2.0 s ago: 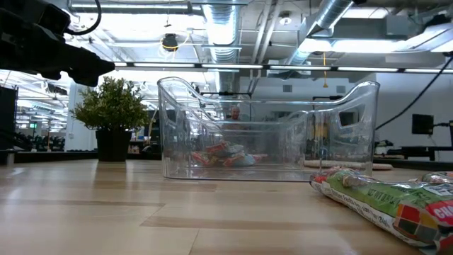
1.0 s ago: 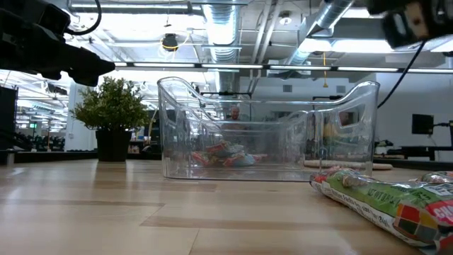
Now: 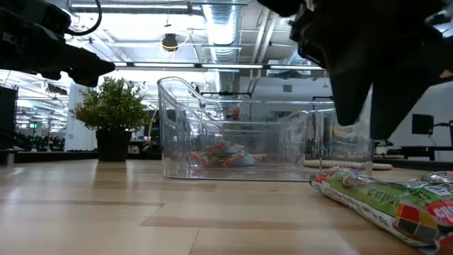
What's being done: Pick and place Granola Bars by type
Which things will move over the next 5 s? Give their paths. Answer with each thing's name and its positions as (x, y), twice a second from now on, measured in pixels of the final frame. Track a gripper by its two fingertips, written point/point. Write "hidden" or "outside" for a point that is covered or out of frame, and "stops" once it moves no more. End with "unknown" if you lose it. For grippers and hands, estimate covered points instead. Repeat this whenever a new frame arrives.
green and red granola bar: (388, 204) (388, 204) (382, 205) (385, 205) (381, 185) (361, 169) hidden hidden hidden hidden (211, 58)
robot's right gripper: (355, 112)/(378, 123) (333, 126)/(375, 147) (332, 161)/(377, 179) (338, 175)/(371, 186) (349, 170)/(355, 173) (321, 131)/(322, 132) (183, 40)/(184, 43) outside outside (175, 10)/(175, 11) (217, 49)/(217, 49)

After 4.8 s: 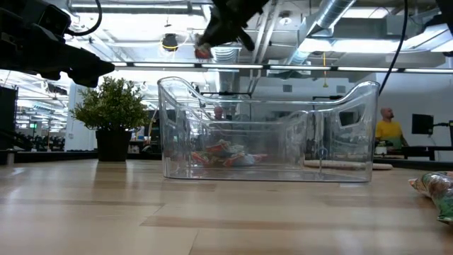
green and red granola bar: (204, 50) (222, 70) (241, 91) (252, 117) (253, 129) (253, 150) (265, 159) (269, 159) stops
robot's right gripper: (205, 45)/(205, 45) (223, 52)/(224, 53) (241, 88)/(242, 89) (257, 112)/(258, 113) (257, 125)/(259, 126) (259, 131)/(262, 133) (255, 130)/(263, 133) (245, 91)/(252, 96) (253, 20)/(257, 30) outside outside

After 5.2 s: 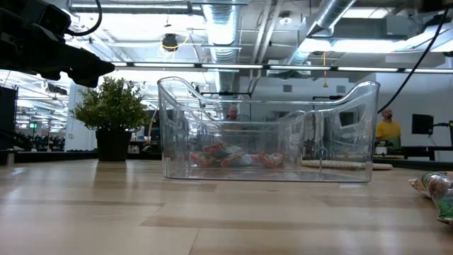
blue and orange granola bar: hidden hidden hidden hidden hidden hidden hidden (447, 133) (427, 104) (393, 56) (360, 8)
robot's right gripper: outside outside outside outside outside outside outside outside outside outside (360, 3)/(363, 11)

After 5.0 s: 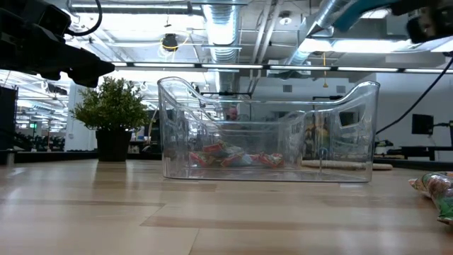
blue and orange granola bar: (360, 8) (269, 10) (204, 17) (215, 69) (226, 121) (235, 162) stops
robot's right gripper: (360, 3)/(363, 11) (269, 8)/(273, 14) (206, 14)/(210, 20) (208, 52)/(213, 58) (213, 81)/(219, 85) (214, 66)/(219, 71) (295, 32)/(300, 36) (377, 3)/(384, 14) (421, 0)/(421, 15) outside outside

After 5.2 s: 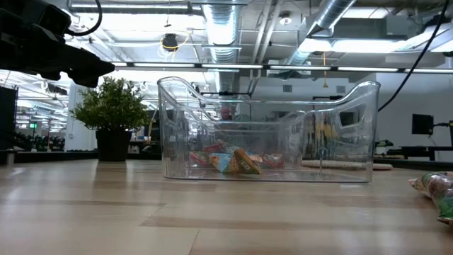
blue and orange granola bar: hidden hidden hidden hidden hidden hidden hidden hidden (244, 60) (253, 113) (257, 127)
robot's right gripper: outside outside outside outside outside outside outside outside (237, 61)/(240, 64) (252, 115)/(255, 118) (256, 122)/(261, 126)

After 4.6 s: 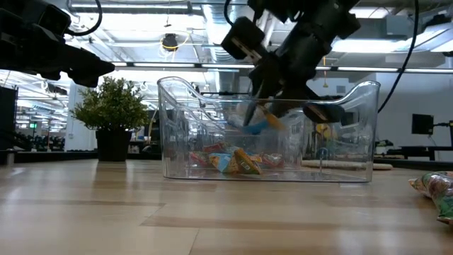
blue and orange granola bar: (256, 122) (257, 129) (275, 156) (280, 162) stops
robot's right gripper: (253, 119)/(256, 122) (255, 122)/(262, 127) (251, 117)/(263, 126) (244, 32)/(252, 46) outside outside outside outside outside outside outside

